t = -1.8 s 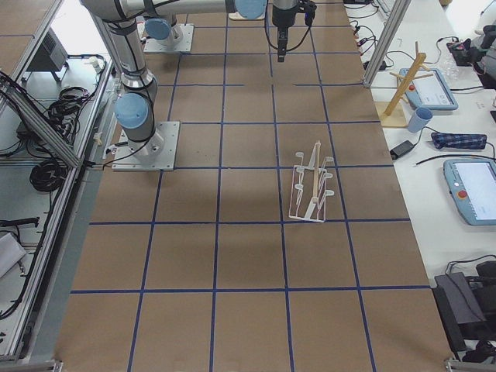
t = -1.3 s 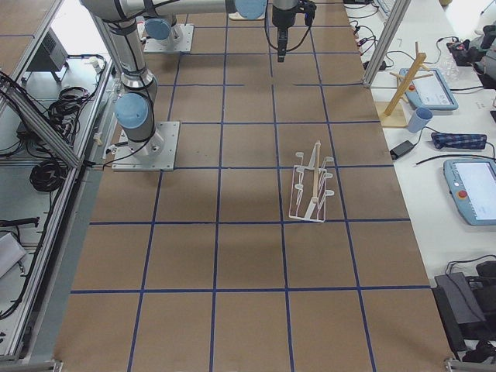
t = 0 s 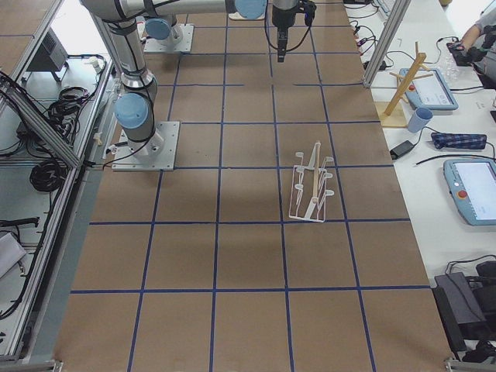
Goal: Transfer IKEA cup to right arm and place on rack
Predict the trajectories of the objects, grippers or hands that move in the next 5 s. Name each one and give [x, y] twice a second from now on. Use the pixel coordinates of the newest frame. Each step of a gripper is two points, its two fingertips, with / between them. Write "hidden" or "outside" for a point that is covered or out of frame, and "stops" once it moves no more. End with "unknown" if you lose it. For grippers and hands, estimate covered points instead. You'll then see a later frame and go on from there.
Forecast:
robot's left gripper: outside outside outside outside outside outside outside outside outside stops

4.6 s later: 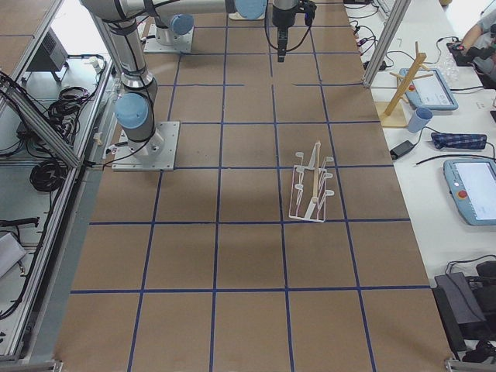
robot's left gripper: outside/[256, 1] outside outside outside outside outside/[256, 1] [260, 0]/[260, 0] outside outside [281, 6]/[281, 6] [282, 12]/[283, 12]
robot's right gripper: [282, 45]/[281, 61] [282, 45]/[281, 61] [282, 45]/[281, 61] [282, 45]/[281, 61] [282, 45]/[281, 61] [282, 45]/[281, 61] [282, 45]/[281, 61] [282, 45]/[281, 61] [283, 47]/[282, 63] [282, 56]/[279, 75] [282, 47]/[276, 72]

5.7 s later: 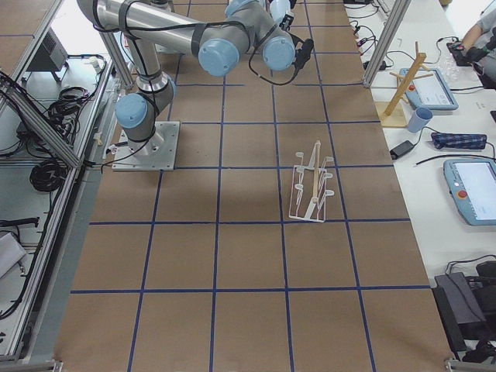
robot's left gripper: [277, 18]/[278, 18] [273, 20]/[273, 19] [269, 23]/[269, 23] [268, 24]/[269, 23] [269, 24]/[269, 24] [269, 23]/[270, 23] [271, 22]/[271, 22] [271, 22]/[271, 22] [270, 23]/[272, 20] [267, 29]/[275, 10] [268, 26]/[277, 7]
robot's right gripper: [286, 22]/[275, 48] [280, 23]/[268, 46] [280, 17]/[268, 40] [280, 13]/[268, 36] [280, 13]/[268, 36] [280, 14]/[268, 36] [280, 11]/[268, 33] [281, 11]/[269, 30] [280, 11]/[271, 27] [283, 10]/[274, 26] [283, 17]/[276, 35]

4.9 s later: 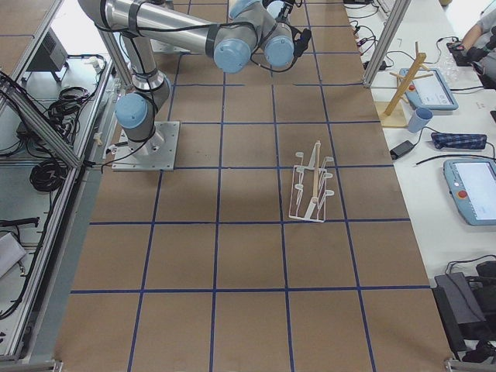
light blue cup: [274, 12] hidden hidden hidden [299, 146] [299, 152] [299, 158] stops
robot's left gripper: [267, 27]/[277, 6] [272, 27]/[281, 14] [281, 18]/[289, 16] outside/[278, 2] outside outside stops
robot's right gripper: [283, 12]/[276, 30] [281, 47]/[277, 65] [288, 98]/[287, 113] [299, 123]/[299, 136] [303, 134]/[304, 146] [305, 141]/[306, 153] [308, 142]/[311, 157] [303, 126]/[306, 144] [284, 93]/[285, 112] [272, 63]/[272, 79] [272, 47]/[272, 62]

